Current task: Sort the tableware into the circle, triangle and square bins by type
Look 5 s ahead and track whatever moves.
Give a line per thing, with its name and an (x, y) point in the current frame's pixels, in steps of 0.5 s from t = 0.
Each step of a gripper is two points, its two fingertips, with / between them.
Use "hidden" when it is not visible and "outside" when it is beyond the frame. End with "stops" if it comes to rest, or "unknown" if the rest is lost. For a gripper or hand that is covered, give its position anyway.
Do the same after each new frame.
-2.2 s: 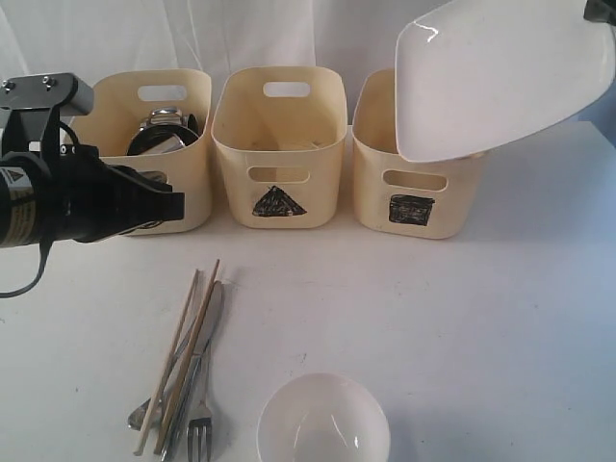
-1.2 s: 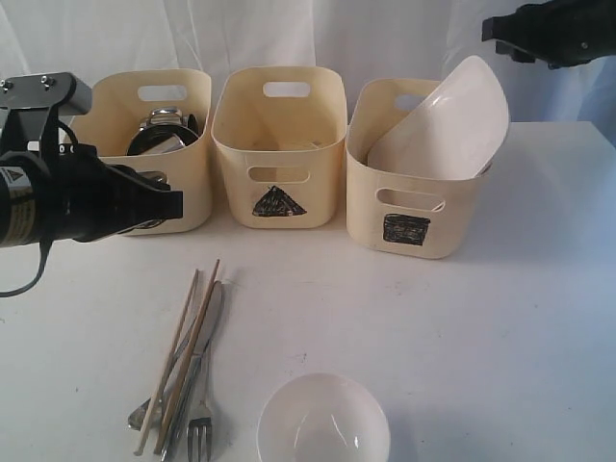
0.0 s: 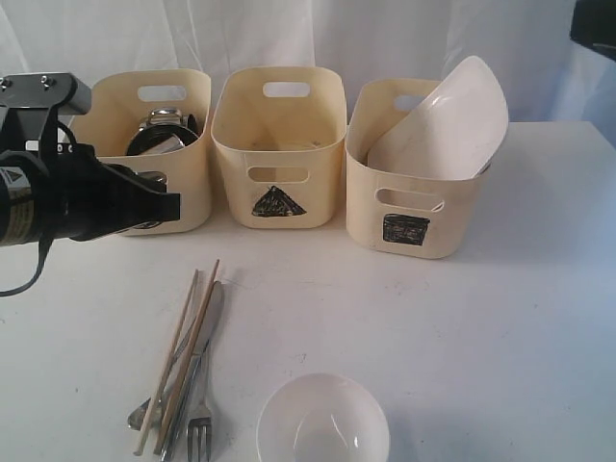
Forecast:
left gripper: (179, 214)/(179, 199) (180, 217)/(180, 202) (182, 218)/(179, 200) (155, 228)/(153, 194) (76, 248)/(83, 185) (76, 248)/(83, 185) (76, 248)/(83, 185) (76, 248)/(83, 185) (76, 236)/(79, 177) (72, 149)/(55, 117) (46, 225)/(55, 191)
right gripper: (572, 34)/(577, 12) (592, 96)/(592, 79) outside outside outside outside outside outside outside outside outside

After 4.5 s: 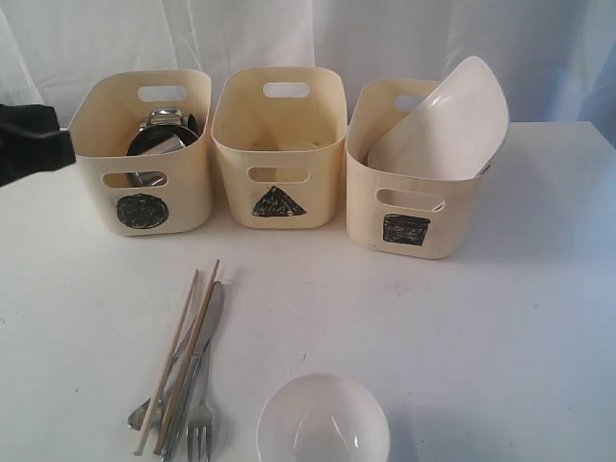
wooden chopstick: (167, 362) (167, 362) (167, 362) (167, 362) (167, 362) (167, 362) (166, 330) (164, 276) (161, 222) (198, 144) (244, 60)
left gripper: (72, 149)/(55, 117) (46, 225)/(55, 191) (20, 301)/(54, 265) (62, 323)/(87, 279) (152, 334)/(157, 280) (174, 365)/(183, 310) (172, 341)/(180, 293) (169, 293)/(173, 255) (165, 245)/(167, 216) (202, 172)/(203, 151) (250, 92)/(250, 80)

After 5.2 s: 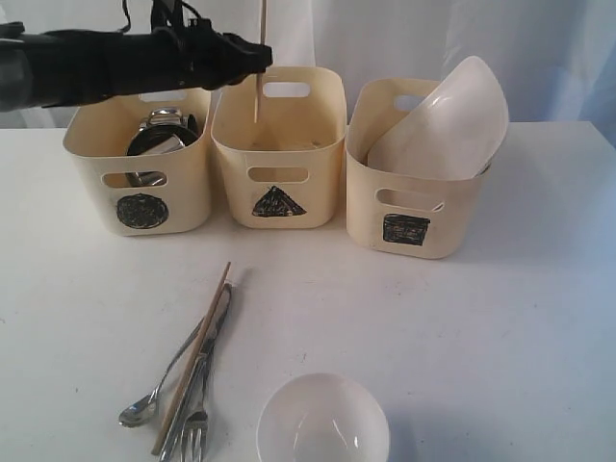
wooden chopstick: (263, 27) hidden hidden hidden (291, 167) stops
small white bowl: (323, 430) (323, 430) (323, 430) (323, 430) (323, 430) (323, 430) (323, 430) (321, 427) (317, 408) (283, 283) (192, 128)
left gripper: (269, 60)/(269, 51) (288, 76)/(260, 64) (275, 154)/(253, 132) (263, 231)/(246, 201) (256, 303)/(244, 262) (273, 351)/(264, 298) (287, 398)/(286, 342) (283, 404)/(295, 358) (280, 386)/(297, 351) (247, 267)/(255, 237) (164, 121)/(165, 100)

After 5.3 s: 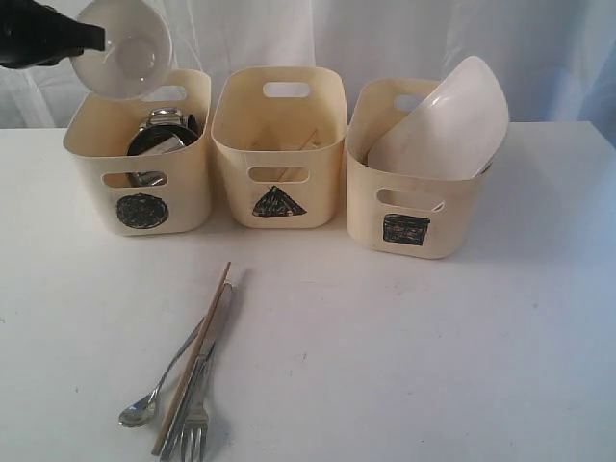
wooden chopstick: (192, 358) (192, 358) (192, 358) (192, 358) (192, 358) (192, 358) (192, 358) (188, 357) (180, 353) (170, 341) (174, 296)
small white bowl: (121, 48) (120, 101) (118, 128) stops
metal fork: (201, 398) (201, 398) (201, 398) (201, 398) (201, 398) (201, 398) (205, 397) (219, 392) (213, 391) (208, 396) (208, 396)
left gripper: (103, 44)/(103, 33) (112, 86)/(101, 72) (125, 130)/(107, 102) (152, 219)/(161, 185) (185, 290)/(221, 265) (210, 311)/(238, 280) (213, 324)/(242, 293) (211, 327)/(242, 297) (207, 326)/(240, 298) (198, 314)/(234, 291) (199, 271)/(232, 254)

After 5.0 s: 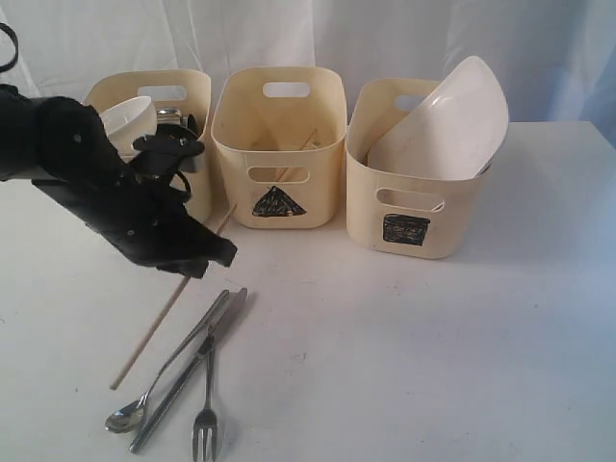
wooden chopstick: (174, 296) (198, 67) (231, 66) (257, 73) (279, 108) (313, 140) (288, 155) stops
left gripper: (199, 271)/(232, 254) (238, 77)/(212, 46) (268, 84)/(242, 43) (292, 96)/(267, 49) (288, 112)/(265, 78) (261, 125)/(242, 98) (191, 213)/(194, 192) (175, 311)/(198, 291) (182, 351)/(206, 326) (178, 367)/(209, 346) (176, 366)/(211, 348)

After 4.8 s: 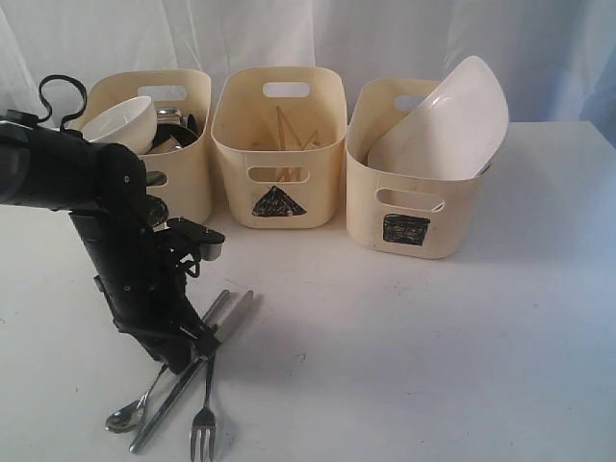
long metal spoon: (167, 365) (161, 361) (178, 282) (203, 174) (238, 58) (265, 89) (280, 150) hidden hidden hidden hidden
left gripper: (179, 369)/(212, 347) (170, 362)/(211, 348) (183, 284)/(216, 279) (214, 194)/(225, 176) (265, 114)/(243, 61) (284, 138)/(267, 87) (282, 144)/(270, 105) (217, 184)/(220, 165) (162, 291)/(187, 266) (177, 350)/(195, 318) (187, 385)/(208, 354)

